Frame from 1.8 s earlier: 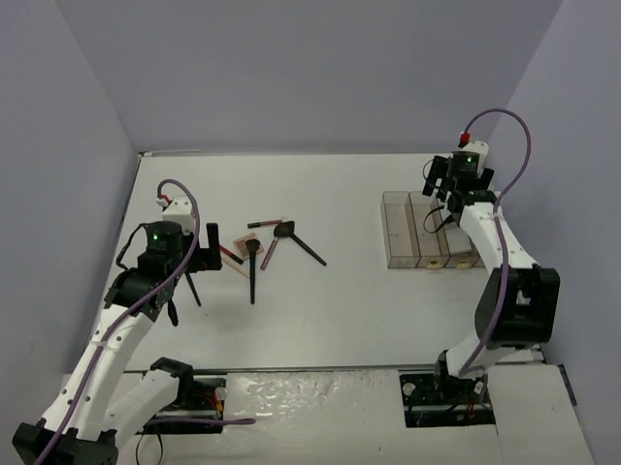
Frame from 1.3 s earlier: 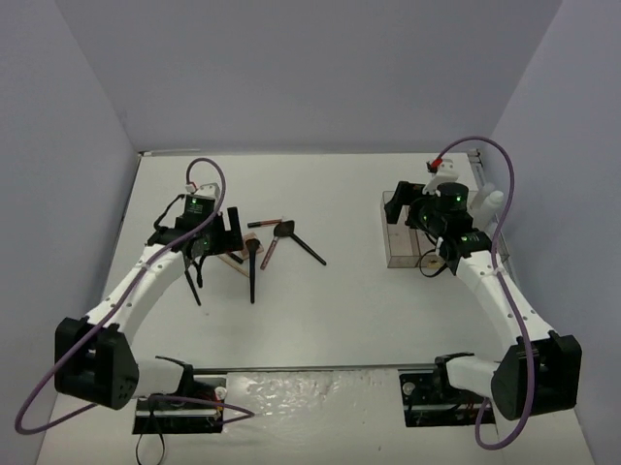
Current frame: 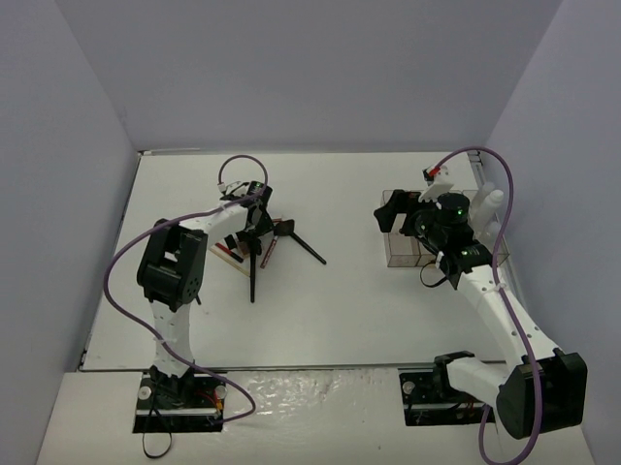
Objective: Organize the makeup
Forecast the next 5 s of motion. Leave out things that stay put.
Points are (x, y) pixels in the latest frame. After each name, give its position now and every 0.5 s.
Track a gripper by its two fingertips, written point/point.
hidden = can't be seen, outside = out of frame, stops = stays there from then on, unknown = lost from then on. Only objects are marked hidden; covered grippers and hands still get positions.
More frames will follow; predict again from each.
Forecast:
pink makeup palette: (248, 245) (241, 227) (240, 210) (255, 197) (281, 221) (299, 233) (306, 236) (326, 229) (364, 214) hidden hidden
robot's left gripper: (239, 245)/(262, 234) (234, 244)/(252, 238) (226, 204)/(245, 199) (245, 189)/(263, 180) (274, 214)/(292, 224) (296, 224)/(308, 247) (303, 226)/(313, 249) (307, 227)/(318, 250) (245, 217)/(279, 233) (172, 241)/(210, 241) (177, 245)/(214, 245)
robot's right gripper: (375, 213)/(403, 212) (374, 215)/(403, 214) (374, 215)/(402, 213) (356, 213)/(380, 207) (315, 214)/(335, 204) (301, 230)/(314, 224) (297, 239)/(303, 236) (304, 241)/(305, 240) (391, 210)/(393, 210) (463, 223)/(465, 224) (456, 234)/(468, 238)

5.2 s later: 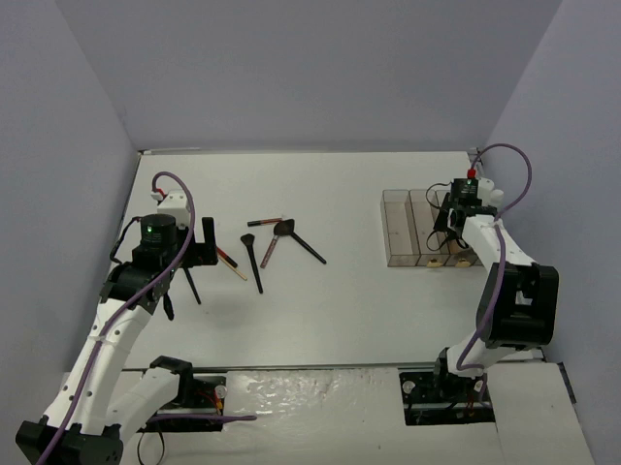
black fan brush: (301, 243) (301, 243) (301, 243) (309, 239) (365, 203) (411, 207) (423, 228) stops
robot's left gripper: (178, 246)/(214, 246) (177, 248)/(213, 247) (175, 249)/(211, 248) (174, 250)/(211, 249) (174, 250)/(211, 249) (174, 250)/(211, 249) (174, 250)/(210, 249) (170, 250)/(206, 248) (155, 249)/(193, 243) stops
robot's right gripper: (447, 230)/(469, 238) (371, 206)/(398, 205) (307, 248)/(321, 239) (298, 249)/(300, 247) (349, 205)/(351, 204) (428, 215)/(430, 215) (408, 216)/(430, 218) (320, 221)/(341, 214) (253, 288)/(266, 279) (249, 285)/(257, 280) (242, 285)/(252, 278)

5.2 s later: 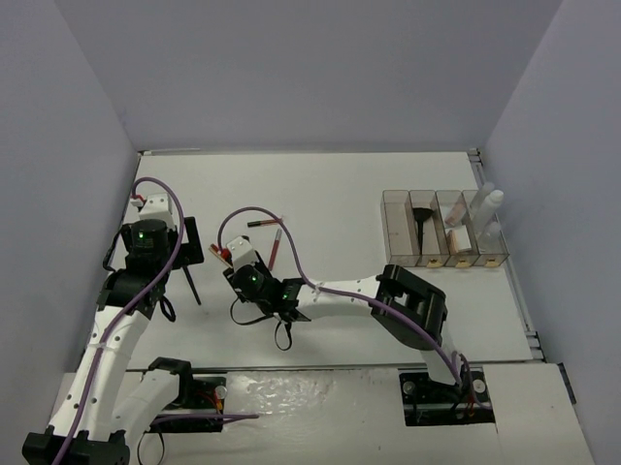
black angled blush brush: (250, 264) (250, 265) (250, 265) (250, 261) (265, 235) (417, 207) (430, 222) (428, 231) stops
slim black round brush: (189, 277) (189, 277) (189, 277) (189, 277) (189, 277) (189, 277) (189, 277) (189, 277) (189, 277) (193, 272) (204, 265)
robot's left gripper: (156, 250)/(194, 244) (156, 250)/(194, 244) (157, 250)/(194, 244) (157, 250)/(195, 244) (157, 250)/(194, 244) (156, 250)/(193, 244) (156, 251)/(193, 244) (159, 257)/(194, 247) (178, 283)/(207, 273) (190, 269)/(197, 266) (199, 271)/(200, 271)
robot's right gripper: (241, 281)/(251, 274) (252, 275)/(259, 271) (256, 282)/(263, 278) (256, 283)/(257, 282) (263, 253)/(265, 252) (419, 220)/(421, 220) (433, 234)/(434, 234) (416, 224)/(440, 226) (397, 202)/(427, 203) (385, 209)/(414, 207) (360, 220)/(386, 213)

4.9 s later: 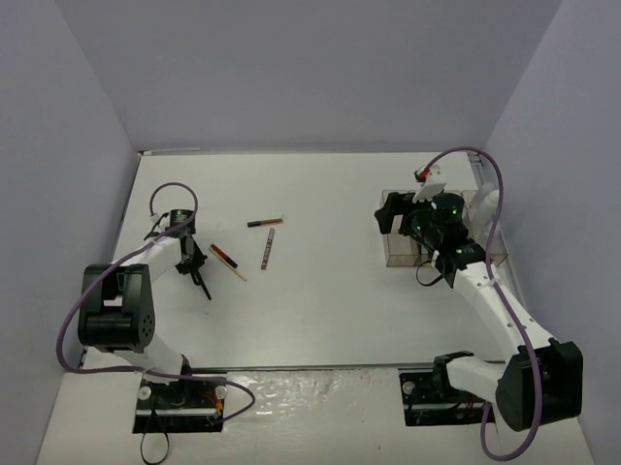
slim black round brush: (196, 271) (236, 242) (249, 230) (245, 229) (246, 228) (266, 227) (366, 222) (428, 221) (419, 229) stops
robot's left gripper: (196, 268)/(197, 268) (233, 235)/(233, 235) (246, 222)/(247, 222) (240, 220)/(241, 220) (242, 220)/(243, 220) (233, 228)/(248, 220) (173, 223)/(211, 215) (157, 246)/(196, 241) (155, 248)/(194, 242) stops
robot's right gripper: (375, 214)/(402, 210) (271, 265)/(288, 247) (233, 265)/(249, 248) (241, 261)/(259, 243) (240, 255)/(255, 242) (257, 245)/(258, 244) (389, 215)/(391, 214) (434, 228)/(435, 228) (417, 226)/(436, 226) (333, 212)/(359, 207) (262, 254)/(281, 248)

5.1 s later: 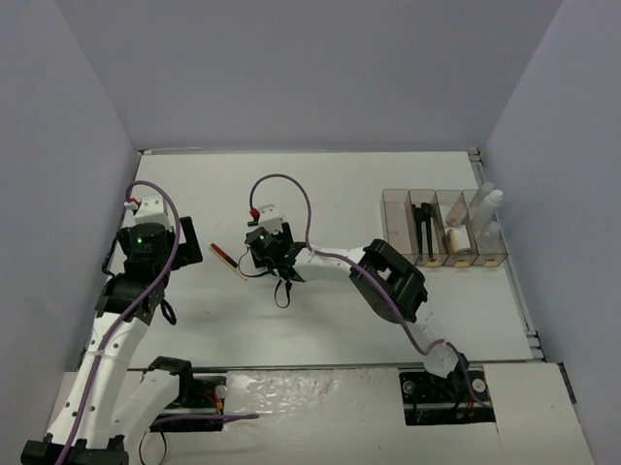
coral lip gloss with black cap: (265, 222) (265, 222) (265, 222) (265, 222) (265, 222) (265, 222) (265, 222) (286, 221) (337, 220) (389, 219) (392, 231)
robot's left gripper: (152, 251)/(190, 243) (154, 251)/(191, 243) (156, 251)/(193, 243) (157, 252)/(194, 245) (157, 253)/(194, 245) (157, 253)/(194, 245) (159, 253)/(196, 246) (161, 253)/(197, 246) (160, 253)/(197, 245) (161, 253)/(197, 245) (166, 257)/(201, 249)
robot's right gripper: (263, 253)/(280, 248) (282, 256)/(284, 255) (364, 209)/(366, 208) (400, 228)/(402, 227) (350, 217)/(376, 205) (284, 231)/(297, 209) (265, 235)/(275, 213) (267, 238)/(268, 236) (305, 252)/(306, 251) (395, 218)/(397, 218) (390, 229)/(405, 230)

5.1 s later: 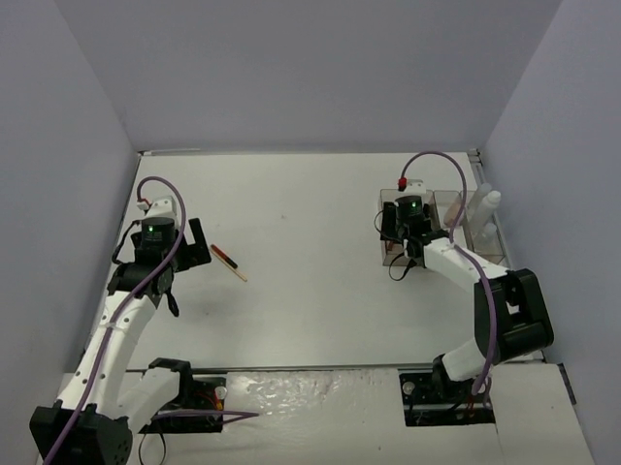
red lip gloss with black cap: (224, 256) (224, 256) (224, 256) (224, 255) (228, 251) (246, 243) (285, 236) (307, 232) (317, 232) (324, 235) (347, 228)
robot's left gripper: (167, 258)/(202, 249) (207, 258)/(224, 250) (221, 248)/(230, 242) (223, 251)/(231, 246) (225, 254)/(233, 249) (240, 245)/(242, 244) (295, 234)/(296, 234) (316, 232)/(317, 233) (316, 230)/(317, 230) (324, 236)/(325, 237) (296, 239)/(320, 244)
robot's right gripper: (388, 229)/(406, 230) (389, 206)/(417, 208) (380, 216)/(408, 217) (377, 217)/(404, 218) (377, 217)/(404, 217) (369, 217)/(397, 216) (319, 240)/(341, 229) (306, 230)/(323, 223) (308, 226)/(314, 223) (312, 222)/(313, 222) (350, 209)/(352, 209)

